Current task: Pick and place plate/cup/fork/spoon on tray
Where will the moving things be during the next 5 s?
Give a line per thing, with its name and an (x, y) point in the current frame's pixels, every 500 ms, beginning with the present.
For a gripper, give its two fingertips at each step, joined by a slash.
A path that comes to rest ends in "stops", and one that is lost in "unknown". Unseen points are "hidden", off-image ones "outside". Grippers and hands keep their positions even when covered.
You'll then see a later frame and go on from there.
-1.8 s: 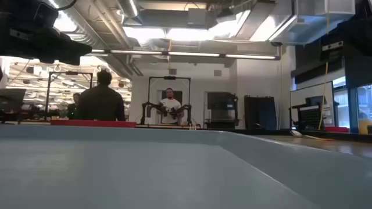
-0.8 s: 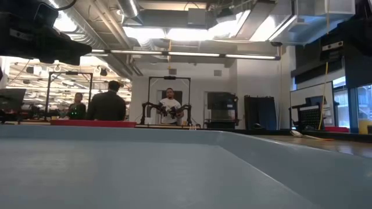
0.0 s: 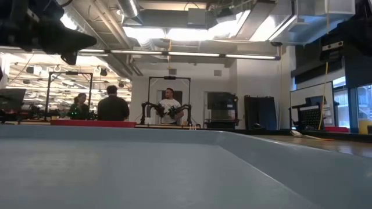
robot's left gripper: (95, 40)/(95, 40) (102, 38)/(102, 38) (103, 57)/(103, 57) (105, 56)/(105, 56) (106, 58)/(106, 57) (101, 88)/(104, 88) (106, 113)/(108, 114) (104, 122)/(106, 124) (104, 121)/(106, 123) (103, 122)/(105, 123) (101, 124)/(104, 125)
robot's right gripper: (344, 27)/(340, 28) (344, 27)/(340, 28) (328, 24)/(326, 25) (300, 27)/(299, 28) (287, 13)/(286, 14) stops

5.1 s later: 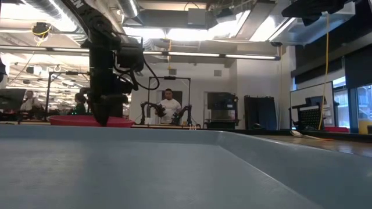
red plate: (91, 122) (91, 122) (90, 122) (105, 100) (94, 84) (66, 98) (66, 113) (67, 114) (65, 111) (64, 116) (64, 127)
robot's left gripper: (100, 125)/(102, 127) (97, 131)/(100, 132) (101, 126)/(101, 126) (115, 93)/(115, 93) (72, 70)/(72, 70) outside outside outside outside outside outside

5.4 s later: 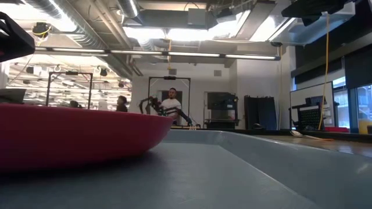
red plate: (64, 137) (64, 137) (64, 137) (64, 137) (64, 137) (65, 137) (74, 136) (85, 134) (95, 133) stops
blue-gray tray: (174, 168) (174, 168) (174, 168) (174, 168) (174, 168) (175, 168) (177, 168) (173, 167) (159, 165) stops
robot's left gripper: outside outside (49, 60)/(48, 60) (15, 80)/(15, 80) outside (9, 138)/(9, 138) (40, 139)/(40, 139) (83, 137)/(83, 137) (109, 133)/(109, 133) (121, 104)/(121, 104) (117, 65)/(117, 65)
robot's right gripper: (284, 13)/(283, 14) (284, 13)/(283, 14) (281, 10)/(280, 11) (267, 23)/(266, 24) (268, 37)/(267, 38) (266, 36)/(265, 37) (263, 36)/(262, 37) (264, 37)/(263, 38) (264, 37)/(263, 38) (264, 66)/(263, 67) (238, 123)/(238, 123)

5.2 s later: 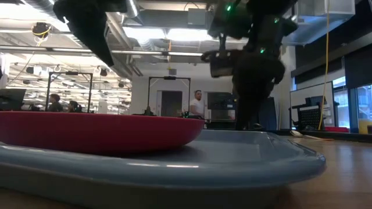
red plate: (96, 132) (122, 130) (148, 128) (162, 127) stops
blue-gray tray: (157, 164) (160, 156) (164, 148) (163, 144) stops
robot's right gripper: (237, 133)/(236, 133) (232, 141)/(232, 141) (233, 136)/(233, 136) (235, 128)/(235, 127) (230, 78)/(230, 78) (322, 3)/(319, 5) outside outside outside outside outside

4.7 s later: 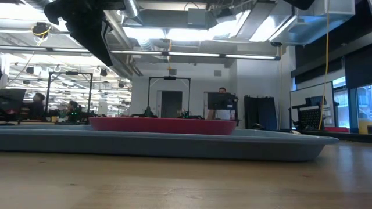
robot's right gripper: outside outside outside outside/(365, 4) outside outside outside outside outside outside outside

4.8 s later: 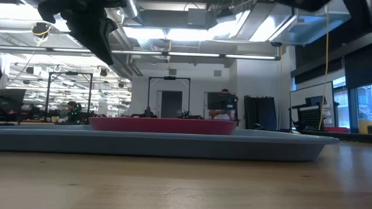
translucent pink cup: hidden (367, 64) (348, 76) (304, 32) (252, 55) (228, 63) (233, 75) (235, 85) (239, 93) (241, 110) (238, 111)
robot's left gripper: (111, 64)/(111, 64) (111, 64)/(111, 64) (110, 64)/(110, 64) (109, 65)/(109, 65) (106, 66)/(106, 66) (104, 67)/(104, 67) (100, 69)/(100, 69) (100, 69)/(100, 69) (105, 73)/(105, 73) stops
robot's right gripper: outside outside/(358, 62) (346, 5)/(344, 7) (273, 16)/(273, 16) (233, 49)/(233, 49) (225, 54)/(225, 54) (234, 72)/(234, 72) (238, 81)/(239, 81) (243, 86)/(243, 86) (244, 104)/(245, 104) (239, 104)/(240, 105)

